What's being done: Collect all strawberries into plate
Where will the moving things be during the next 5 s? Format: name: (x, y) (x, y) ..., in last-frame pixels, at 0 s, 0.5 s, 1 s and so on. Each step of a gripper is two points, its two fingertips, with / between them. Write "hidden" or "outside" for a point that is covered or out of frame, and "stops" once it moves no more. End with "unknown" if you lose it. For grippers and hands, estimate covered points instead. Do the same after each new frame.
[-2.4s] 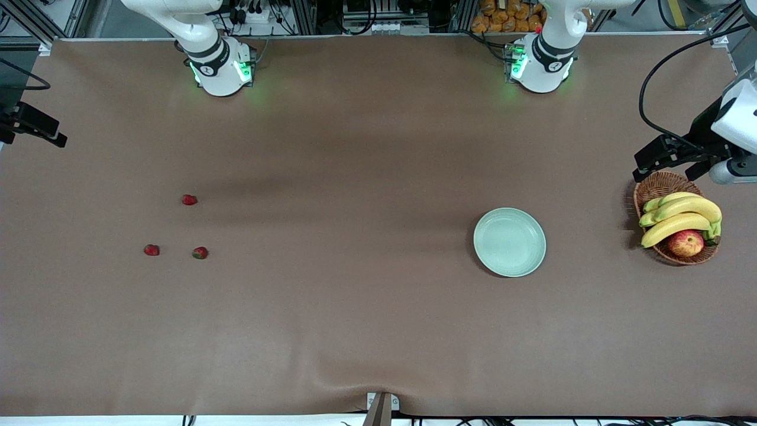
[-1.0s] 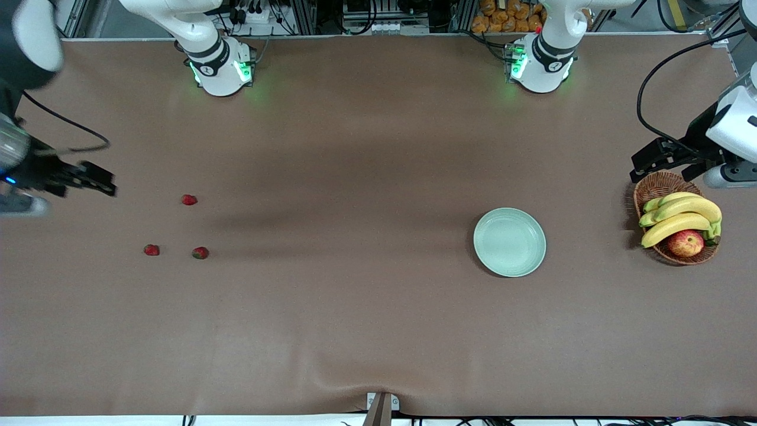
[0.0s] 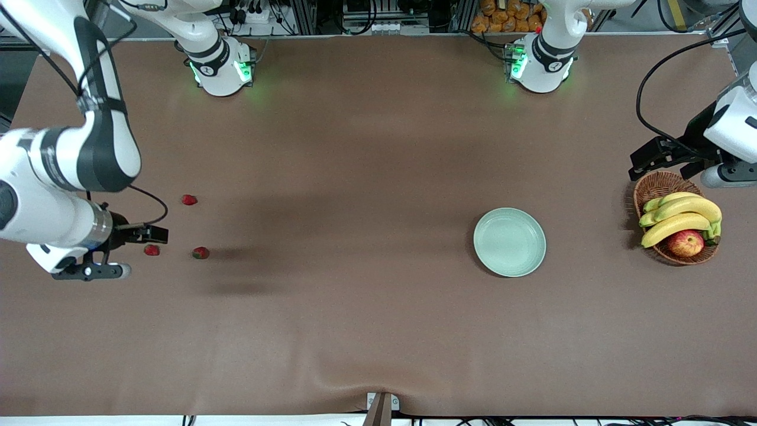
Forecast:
robot's left gripper: (633, 177)/(680, 175) (633, 177)/(680, 175) (630, 179)/(677, 176) (626, 180)/(673, 178) (627, 179)/(673, 177) (626, 179)/(672, 177) (624, 180)/(670, 178) (619, 184)/(664, 182) (618, 186)/(663, 184) (609, 192)/(652, 190) (596, 196)/(638, 195)
robot's right gripper: (125, 241)/(164, 240) (136, 253)/(172, 252) (154, 250)/(187, 250) (170, 249)/(201, 251) (184, 244)/(212, 248) (188, 245)/(214, 249) (198, 250)/(207, 251) (204, 257)/(214, 257) (278, 245)/(288, 242) (359, 232)/(368, 226) (390, 232)/(399, 227)

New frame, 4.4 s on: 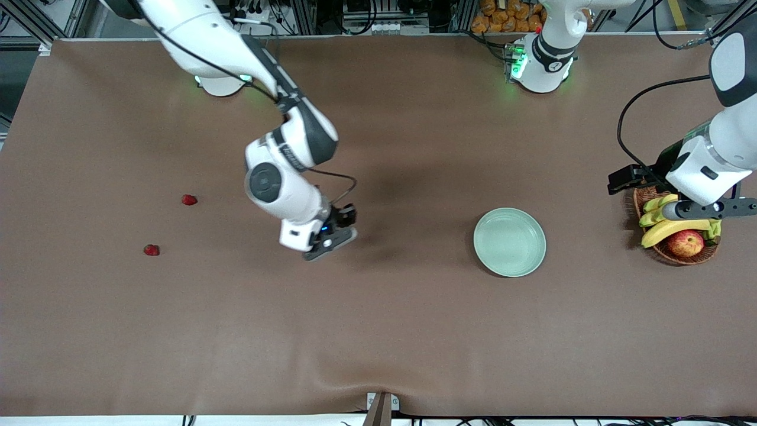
robot's left gripper: (611, 191)/(655, 189) (600, 195)/(643, 194) (573, 201)/(612, 201) (539, 210)/(577, 212) (499, 218)/(536, 221) (453, 220)/(490, 221) (431, 230)/(467, 233) (402, 234)/(436, 238) (376, 235)/(408, 238) (372, 227)/(396, 230) (376, 227)/(398, 229)
robot's right gripper: (340, 234)/(350, 229) (388, 232)/(396, 226) (390, 235)/(404, 225) (367, 253)/(395, 237) (284, 250)/(315, 241) (207, 222)/(241, 218) (165, 205)/(197, 204) (156, 203)/(186, 200) (159, 202)/(188, 197) (169, 206)/(197, 204) (173, 203)/(201, 199)

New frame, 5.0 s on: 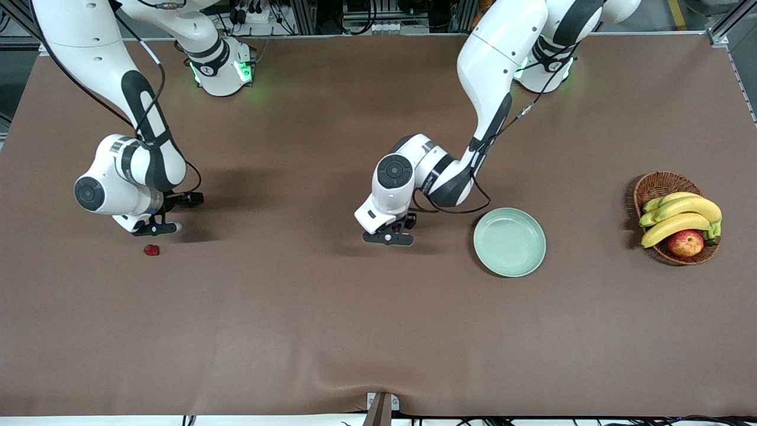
red strawberry: hidden hidden hidden hidden (193, 228) hidden hidden hidden hidden (413, 204) (412, 203)
robot's left gripper: (376, 227)/(398, 229) (378, 227)/(397, 229) (383, 228)/(395, 229) (384, 229)/(395, 230) (408, 229)/(420, 229) (479, 247)/(491, 247) (511, 254)/(523, 254) (513, 258)/(527, 258) (506, 258)/(539, 258) (500, 255)/(534, 257) (475, 248)/(510, 252)
robot's right gripper: (173, 203)/(201, 199) (175, 201)/(202, 198) (185, 198)/(196, 197) (183, 203)/(194, 201) (178, 217)/(190, 215) (228, 239)/(240, 233) (317, 241)/(328, 234) (365, 235)/(376, 228) (392, 222)/(402, 215) (396, 219)/(415, 206) (361, 241)/(389, 226)

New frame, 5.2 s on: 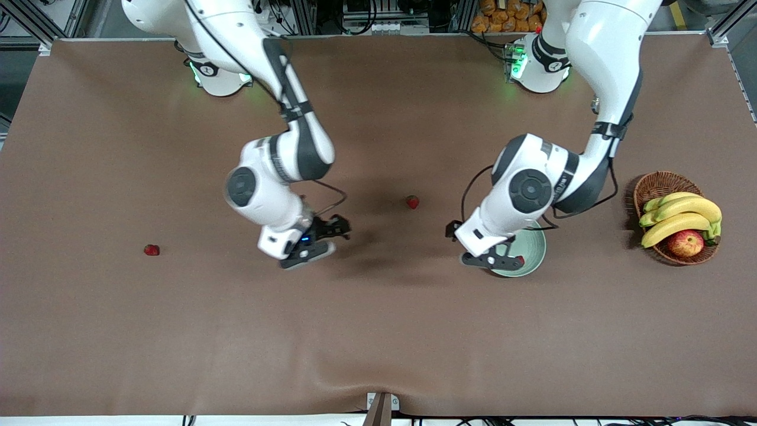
red strawberry: (151, 250) (151, 250) hidden (151, 250) hidden hidden hidden hidden (150, 273) (201, 282) (299, 273)
robot's left gripper: (456, 239)/(490, 243) (417, 214)/(449, 221) (403, 210)/(435, 214) (393, 203)/(424, 204) (395, 202)/(421, 202) (396, 200)/(420, 200) (405, 202)/(417, 202) (417, 204)/(428, 204) (473, 229)/(484, 230) (502, 248)/(513, 249) (492, 250)/(518, 252)
robot's right gripper: (320, 249)/(349, 236) (224, 260)/(254, 247) (149, 264)/(179, 249) (119, 254)/(147, 235) (132, 261)/(153, 235) (138, 263)/(157, 237) (138, 263)/(156, 238) (142, 256)/(148, 248) (142, 271)/(149, 262) (191, 288)/(197, 278) (296, 278)/(301, 268)

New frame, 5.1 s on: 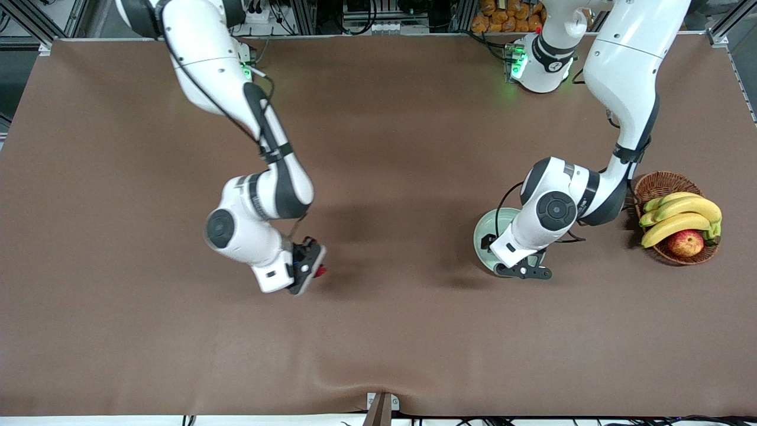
red strawberry: (318, 271) (352, 267) (355, 270) (357, 273) stops
robot's left gripper: (490, 250)/(521, 253) (490, 248)/(523, 251) (466, 237)/(499, 242) (440, 237)/(474, 242) (405, 244)/(438, 252) (379, 254)/(411, 264) (366, 258)/(396, 270) (355, 265)/(385, 278) (349, 265)/(378, 279) (345, 264)/(373, 279) (343, 266)/(369, 280)
robot's right gripper: (312, 276)/(317, 266) (346, 271)/(352, 262) (340, 278)/(354, 259) (313, 294)/(335, 268) (246, 284)/(274, 261) (179, 266)/(209, 245) (143, 248)/(174, 228) (131, 221)/(165, 206) (101, 195)/(138, 184) (82, 162)/(122, 158) (48, 138)/(92, 139)

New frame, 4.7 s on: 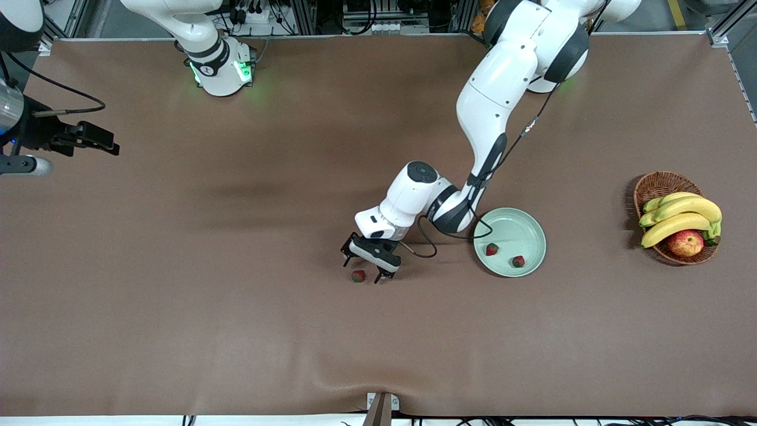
red strawberry: (358, 276) (358, 276) (358, 276) (358, 276) (356, 277) (353, 279) (360, 282) (369, 281) (381, 272) (415, 264) hidden
robot's left gripper: (345, 266)/(374, 281) (344, 268)/(367, 280) (347, 270)/(364, 280) (347, 270)/(363, 279) (349, 273)/(358, 278) (347, 276)/(356, 281) (350, 282)/(360, 287) (363, 280)/(373, 285) (373, 271)/(383, 276) (402, 260)/(413, 265) (458, 250)/(469, 253)
robot's right gripper: (76, 153)/(117, 151) (39, 134)/(83, 136) (44, 134)/(89, 137) (39, 142)/(85, 144) (28, 143)/(76, 143) (39, 157)/(87, 156) stops

